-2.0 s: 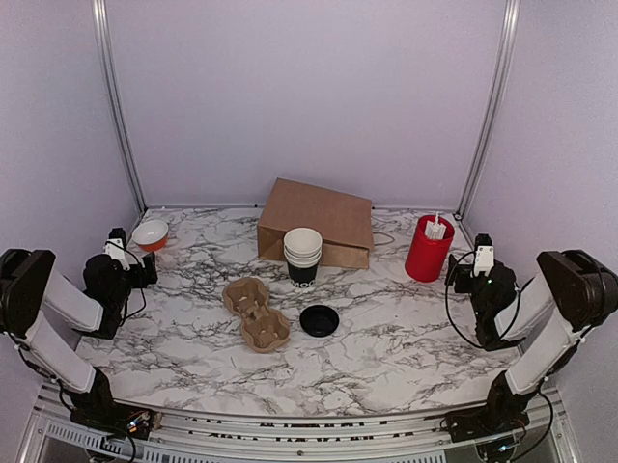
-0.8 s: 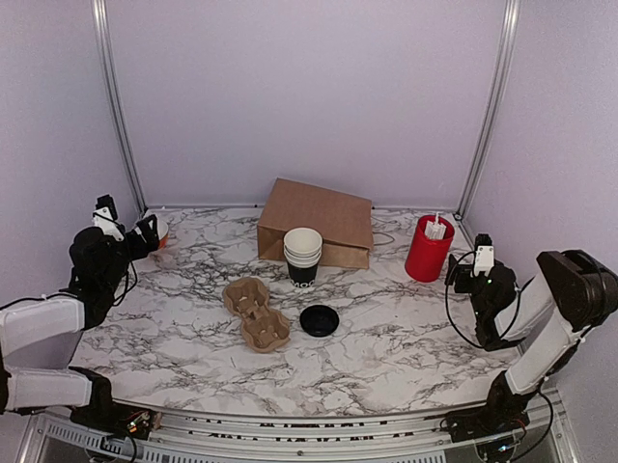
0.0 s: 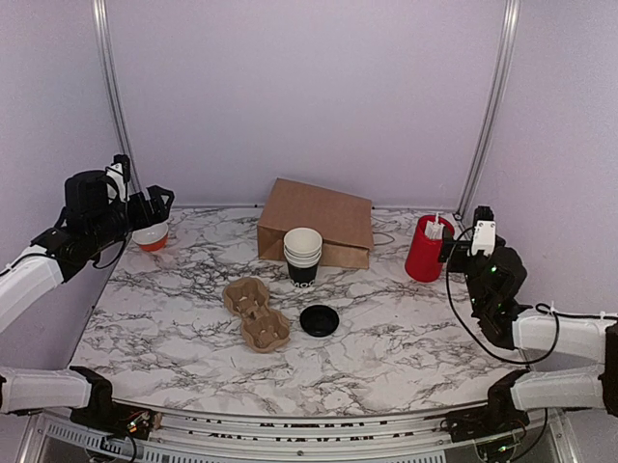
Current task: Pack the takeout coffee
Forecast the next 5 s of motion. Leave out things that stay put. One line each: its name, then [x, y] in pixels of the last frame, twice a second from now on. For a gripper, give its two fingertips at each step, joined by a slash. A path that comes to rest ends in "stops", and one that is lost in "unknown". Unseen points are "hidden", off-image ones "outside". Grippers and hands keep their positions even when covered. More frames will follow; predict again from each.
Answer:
black paper coffee cup: [303, 254] [303, 254] [303, 254] [303, 254] [303, 254] [303, 254] [301, 254] [300, 251] [300, 243] [306, 221] [334, 235]
robot's left gripper: [141, 205]/[173, 195] [137, 210]/[169, 199] [146, 215]/[177, 206] [161, 247]/[192, 237] [170, 273]/[199, 261] [172, 273]/[201, 260] [172, 273]/[201, 260] [171, 273]/[200, 260] [171, 273]/[200, 260] [174, 274]/[203, 261] [190, 257]/[219, 248]
robot's right gripper: [444, 228]/[483, 231] [382, 248]/[424, 238] [366, 239]/[408, 230] [348, 231]/[389, 224] [322, 236]/[354, 231] [318, 237]/[332, 237] [314, 239]/[320, 239] [316, 238]/[317, 238] [317, 231]/[317, 231] [321, 209]/[322, 209] [357, 205]/[358, 205]

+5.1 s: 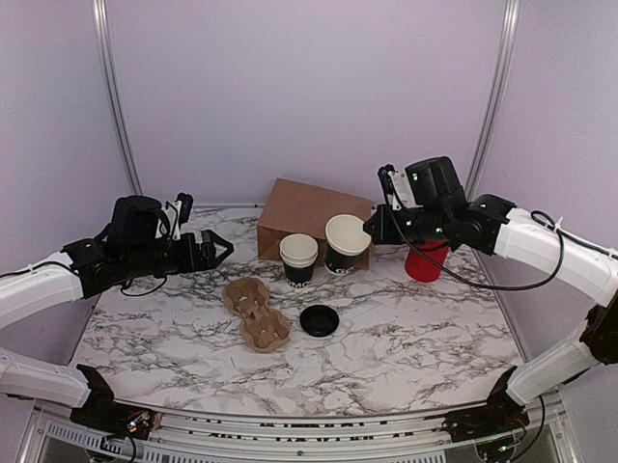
black paper coffee cup: [346, 244] [367, 304] [375, 319] stops
black plastic lid: [319, 320] [319, 320] [319, 320] [319, 320] [319, 320] [319, 320] [319, 320] [324, 304] [329, 244] [350, 198] [364, 177]
robot's left gripper: [202, 255]/[232, 249] [262, 266]/[298, 275] [284, 287]/[319, 305] [300, 294]/[333, 316] [311, 320]/[330, 337] [321, 326]/[335, 338] [323, 332]/[328, 336] [327, 309]/[330, 311] [335, 232]/[337, 232] [356, 176]/[356, 174] [355, 154]/[353, 152]
robot's right gripper: [365, 227]/[366, 227] [384, 285]/[384, 285] [390, 300]/[393, 300] [397, 294]/[416, 293] [404, 259]/[428, 260] [404, 257]/[428, 258] [403, 256]/[428, 257] [402, 251]/[426, 253] [388, 228]/[412, 232] [379, 217]/[396, 217] [391, 188]/[392, 187]

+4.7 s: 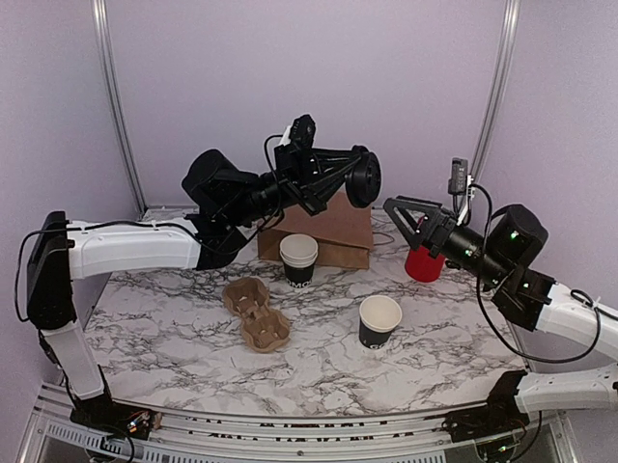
black plastic lid: [364, 177] [364, 176] [365, 174] [368, 177] [376, 190] [383, 202] [386, 241] [385, 282] [383, 295] [382, 300] [382, 304]
robot's left gripper: [359, 159]/[358, 156] [349, 146]/[346, 144] [351, 144]/[348, 142] [354, 151]/[352, 148] [352, 150]/[340, 139] [337, 179]/[326, 157] [326, 234]/[336, 220] [339, 278]/[357, 273] [340, 288]/[359, 284] [343, 293]/[363, 290] [343, 296]/[363, 293]
robot's right gripper: [387, 203]/[396, 200] [391, 181]/[387, 186] [378, 177]/[363, 186] [377, 166]/[360, 172] [377, 159]/[371, 160] [403, 160]/[398, 163] [391, 236]/[390, 239] [386, 276]/[386, 280] [385, 287]/[385, 292] [384, 292]/[384, 296] [383, 295]/[383, 299]

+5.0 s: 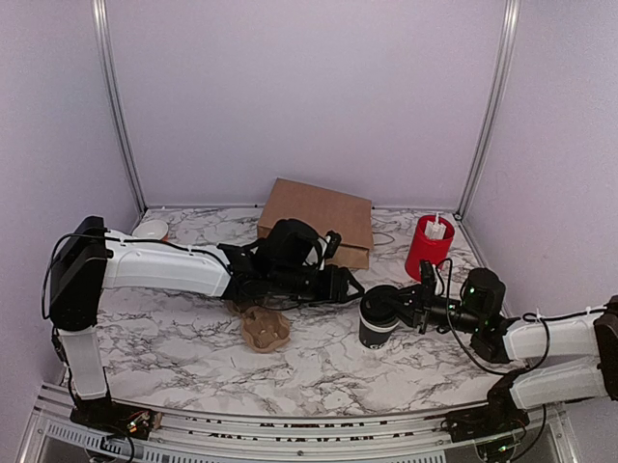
black plastic lid: [381, 304] [381, 305] [381, 307] [340, 333] [307, 347] hidden hidden hidden [354, 219] [383, 173] [379, 163]
robot's left gripper: [344, 296]/[363, 294] [345, 299]/[364, 296] [345, 299]/[363, 297] [347, 303]/[364, 302] [334, 301]/[352, 301] [314, 342]/[332, 351] [318, 350]/[321, 352] [328, 310]/[330, 311] [368, 217]/[368, 216] [367, 140]/[365, 138] [366, 146]/[363, 144]
robot's right gripper: [383, 295]/[383, 300] [382, 297]/[382, 301] [382, 298]/[382, 302] [384, 294]/[385, 302] [387, 273]/[392, 283] [395, 263]/[408, 269] [397, 263]/[410, 269] [395, 260]/[409, 265] [392, 245]/[402, 247] [414, 205]/[394, 210] [418, 171]/[385, 177]

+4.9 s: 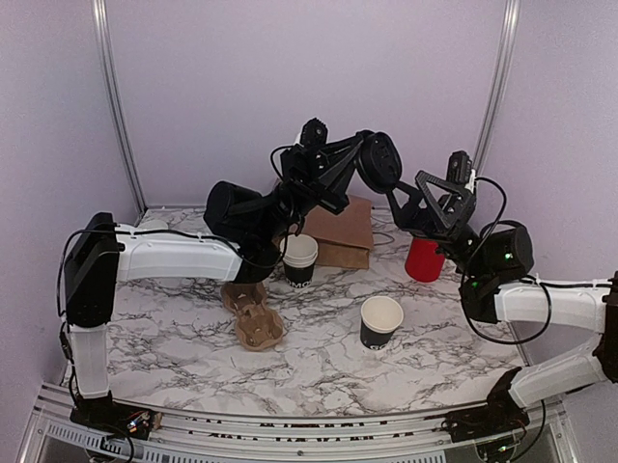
black plastic lid: [379, 162] [382, 173] [382, 174] [382, 241] [383, 290] [383, 301] [383, 302] [383, 305] [383, 307] stops
robot's left gripper: [365, 143]/[362, 141] [369, 154]/[366, 152] [367, 180]/[349, 162] [330, 221]/[330, 200] [338, 283]/[355, 273] [341, 294]/[362, 290] [341, 306]/[362, 303] [341, 305]/[362, 302] [347, 298]/[368, 296] [351, 302]/[373, 303] [351, 302]/[374, 303]
robot's right gripper: [419, 175]/[386, 180] [398, 167]/[379, 172] [397, 168]/[390, 170] [392, 206]/[389, 209] [386, 285]/[387, 288] [384, 293]/[384, 297] [384, 295]/[385, 299] [383, 297]/[384, 302] [384, 301]/[384, 305] [386, 302]/[388, 308] [389, 297]/[393, 307]

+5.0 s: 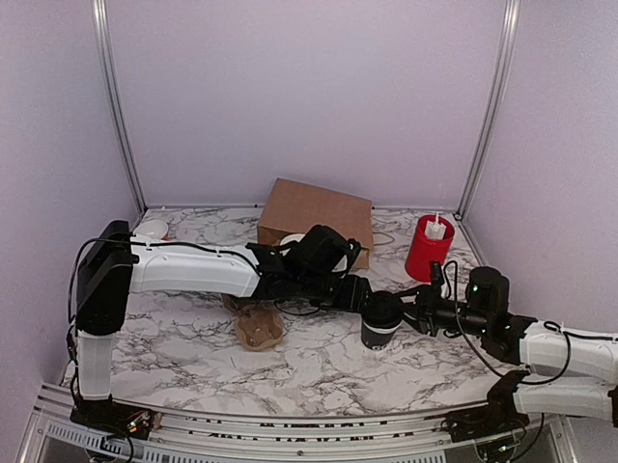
black paper coffee cup: [381, 323] [380, 322] [380, 322] [380, 322] [380, 322] [379, 322] [378, 322] [372, 319] [366, 314] stops
black plastic lid: [383, 310] [382, 311] [382, 311] [381, 312] [381, 312] [381, 312] [379, 312] [374, 308] [368, 303] stops
robot's right gripper: [390, 297]/[394, 307] [397, 297]/[403, 307] [400, 304]/[407, 311] [402, 304]/[407, 309] [404, 309]/[410, 314] [400, 312]/[405, 316] [399, 316]/[404, 319] [393, 310]/[397, 313] [384, 297]/[389, 300] [388, 294]/[399, 301] [376, 302]/[388, 307]

